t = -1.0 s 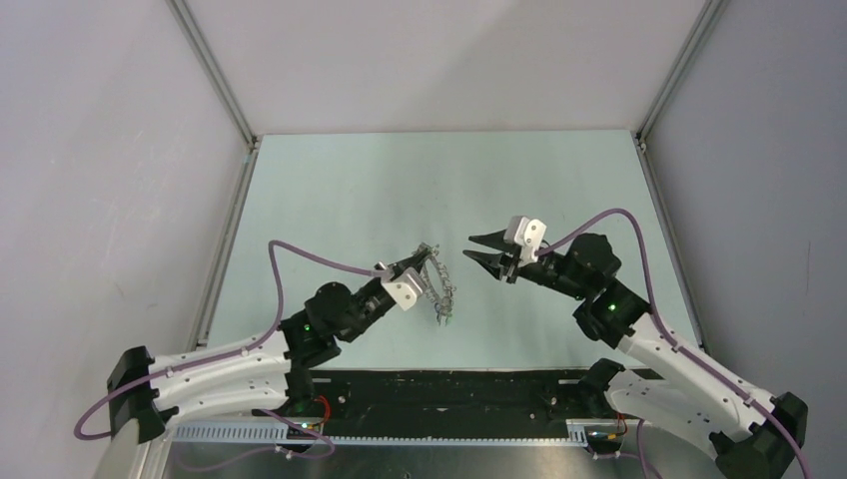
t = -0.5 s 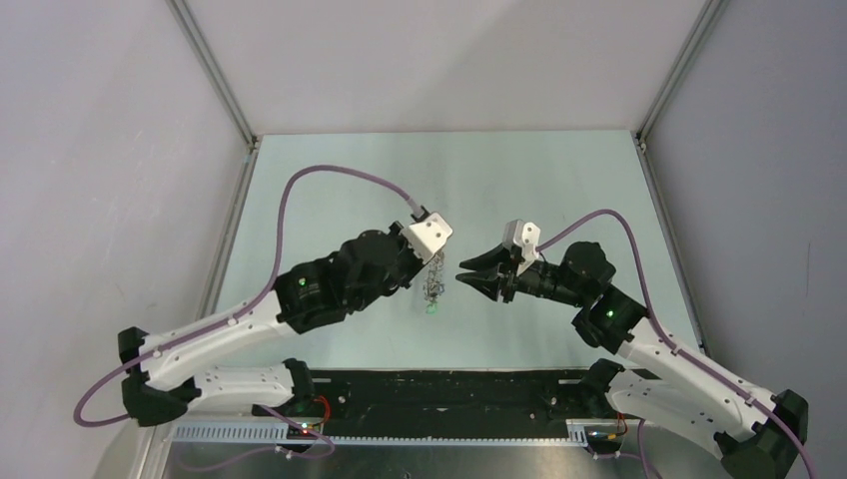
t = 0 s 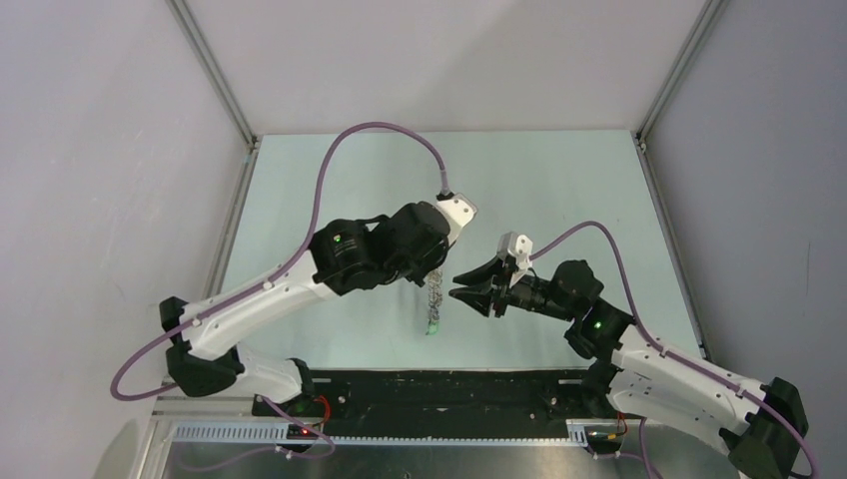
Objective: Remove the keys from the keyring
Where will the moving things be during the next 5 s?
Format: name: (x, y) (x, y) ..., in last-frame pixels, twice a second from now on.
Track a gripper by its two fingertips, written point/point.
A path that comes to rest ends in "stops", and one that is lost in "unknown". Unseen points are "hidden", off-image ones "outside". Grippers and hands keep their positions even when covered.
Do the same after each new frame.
large metal keyring with tagged keys: (434, 292) (439, 290) (435, 274) (428, 254) (435, 254) (432, 248) (429, 245) (444, 256) (438, 257) (463, 248) (496, 245)
key with green tag: (431, 327) (459, 320) (433, 261) (422, 238) (423, 232) (425, 232) (424, 232) (425, 229) (428, 239) (421, 244) (392, 208)
robot's left gripper: (428, 257)/(428, 257) (426, 265)/(426, 265) (422, 260)/(422, 260) (419, 232)/(419, 232) (424, 230)/(424, 230) (426, 229)/(426, 229) (426, 230)/(426, 230) (423, 229)/(423, 229) (431, 239)/(431, 239) (425, 245)/(425, 245) (389, 211)/(389, 211)
robot's right gripper: (449, 290)/(453, 279) (457, 290)/(462, 276) (443, 294)/(448, 280) (441, 251)/(447, 242) (432, 237)/(437, 229) (432, 231)/(435, 226) (435, 228)/(435, 228) (444, 230)/(444, 230) (438, 234)/(438, 234) (466, 226)/(466, 226) (503, 214)/(503, 214)

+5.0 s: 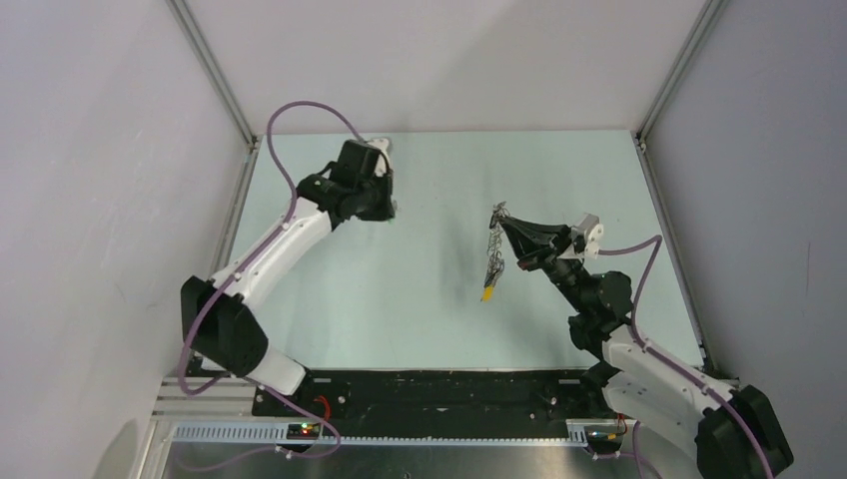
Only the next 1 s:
large metal keyring with tagged keys: (496, 246) (500, 233) (504, 219)
key with green tag: (393, 208) (365, 206) (338, 204)
robot's left gripper: (393, 214)/(393, 214) (347, 187)/(347, 187) (319, 187)/(353, 178)
robot's right gripper: (502, 214)/(502, 214) (511, 218)/(511, 218) (517, 197)/(517, 197)

